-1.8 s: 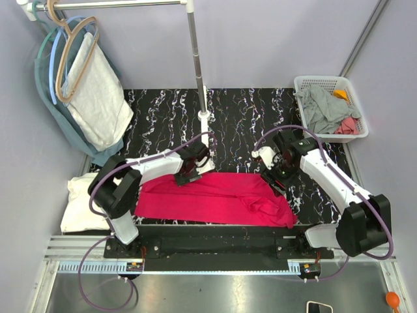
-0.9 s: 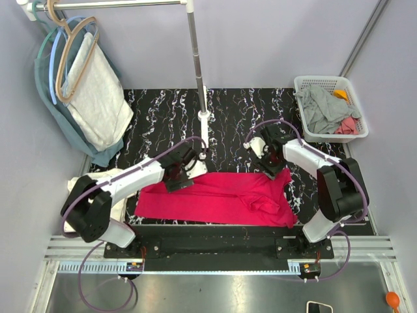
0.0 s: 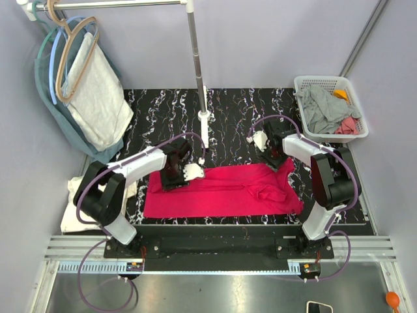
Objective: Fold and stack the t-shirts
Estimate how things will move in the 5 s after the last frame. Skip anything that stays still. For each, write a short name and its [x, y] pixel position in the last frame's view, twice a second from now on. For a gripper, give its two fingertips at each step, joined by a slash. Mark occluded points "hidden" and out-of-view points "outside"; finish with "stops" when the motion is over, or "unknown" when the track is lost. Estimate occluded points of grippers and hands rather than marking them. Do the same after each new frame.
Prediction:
red t-shirt: [223, 192] [223, 192] [223, 192] [223, 192] [223, 192] [223, 192] [223, 192] [223, 192] [223, 192] [221, 190] [219, 175]
left gripper: [166, 190]/[187, 184] [166, 187]/[180, 183] [163, 186]/[175, 182] [160, 191]/[176, 187] [158, 196]/[178, 192] [162, 192]/[184, 186] [170, 190]/[192, 183] [175, 189]/[197, 182] [174, 191]/[196, 184] [174, 193]/[196, 186] [181, 187]/[202, 180]
right gripper: [264, 160]/[277, 170] [264, 160]/[277, 171] [264, 160]/[277, 171] [264, 160]/[277, 171] [264, 160]/[277, 171] [263, 160]/[277, 173] [260, 163]/[277, 177] [256, 167]/[274, 183] [251, 178]/[271, 193] [247, 175]/[267, 188] [244, 147]/[262, 161]

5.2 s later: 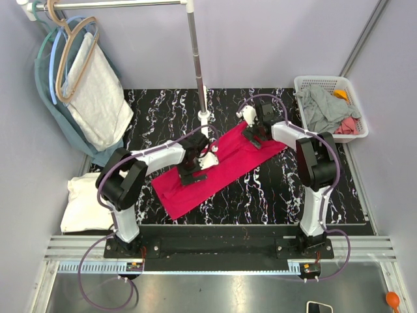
red t-shirt: [218, 167] [220, 160] [225, 167] [228, 169] [228, 167] [230, 165] [233, 162] [236, 159] [238, 154] stops
left gripper: [184, 183]/[206, 177] [197, 180]/[218, 173] [206, 187]/[228, 182] [211, 192]/[234, 187] [216, 193]/[238, 186] [221, 193]/[243, 186] [227, 194]/[249, 186] [234, 195]/[256, 187] [238, 190]/[260, 183] [236, 188]/[258, 180] [222, 185]/[243, 175]
right gripper: [244, 133]/[260, 147] [242, 121]/[258, 134] [245, 126]/[261, 139] [245, 127]/[262, 139] [243, 122]/[259, 134] [240, 118]/[256, 130] [238, 114]/[253, 126] [234, 109]/[249, 121] [233, 103]/[246, 115] [233, 102]/[247, 114] [243, 118]/[258, 131]

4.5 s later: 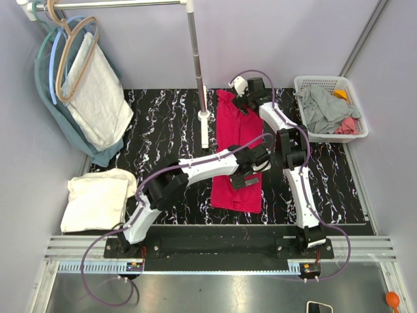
left gripper: [235, 188]/[257, 180] [220, 185]/[241, 175] [205, 182]/[225, 170] [194, 189]/[213, 177] [202, 200]/[222, 187] [195, 187]/[215, 173] [186, 180]/[204, 166] [179, 174]/[196, 160] [177, 176]/[194, 162] [176, 178]/[193, 163] [175, 179]/[192, 165]
right gripper: [233, 102]/[247, 113] [244, 120]/[259, 133] [255, 138]/[271, 153] [260, 174]/[279, 189] [262, 196]/[283, 210] [242, 206]/[266, 217] [230, 207]/[254, 215] [219, 208]/[242, 213] [221, 206]/[239, 210] [224, 204]/[236, 207] [226, 202]/[233, 204]

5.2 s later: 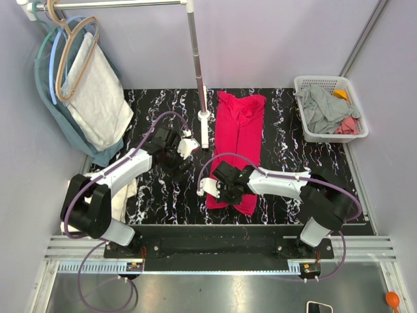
right gripper: [227, 202]/[233, 204] [231, 192]/[237, 194] [234, 181]/[241, 183] [234, 172]/[241, 174] [232, 163]/[239, 166] [229, 155]/[237, 157] [223, 148]/[240, 154] [222, 143]/[242, 150] [228, 147]/[249, 158] [227, 154]/[248, 167] [223, 156]/[243, 168]

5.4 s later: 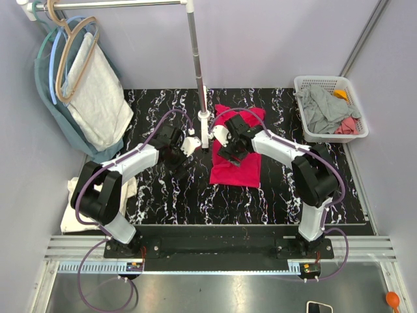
left gripper: [177, 179]/[194, 164] [177, 178]/[193, 163] [169, 169]/[185, 154] [168, 167]/[184, 152] [182, 167]/[197, 151] [206, 173]/[224, 155] [215, 180]/[232, 164] [213, 183]/[230, 168] [211, 186]/[228, 172] stops
right gripper: [219, 153]/[239, 166] [212, 146]/[231, 159] [209, 137]/[227, 150] [212, 133]/[229, 147] [227, 150]/[246, 164] [243, 180]/[264, 194] [243, 188]/[265, 200] [242, 189]/[264, 200] [241, 190]/[262, 199] [239, 187]/[261, 195] [238, 184]/[259, 191]

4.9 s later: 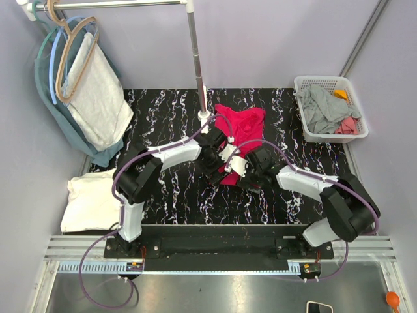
red t-shirt: [237, 147] [237, 147] [237, 147] [237, 148] [238, 153] [237, 156] [236, 157] [234, 158] [232, 156] [231, 150] [231, 149]
left gripper: [212, 185]/[229, 171] [213, 184]/[229, 171] [216, 182]/[230, 172] [217, 179]/[221, 176] [215, 184]/[219, 181] [212, 182]/[217, 179] [210, 175]/[215, 171] [208, 166]/[212, 163] [208, 149]/[213, 146] [210, 138]/[215, 135] [210, 136]/[215, 134]
right gripper: [238, 185]/[259, 192] [240, 185]/[259, 191] [246, 187]/[261, 193] [249, 185]/[256, 188] [251, 190]/[257, 193] [251, 190]/[257, 193] [250, 188]/[256, 190] [250, 183]/[255, 186] [250, 152]/[255, 155] [251, 143]/[256, 145] [250, 142]/[255, 144]

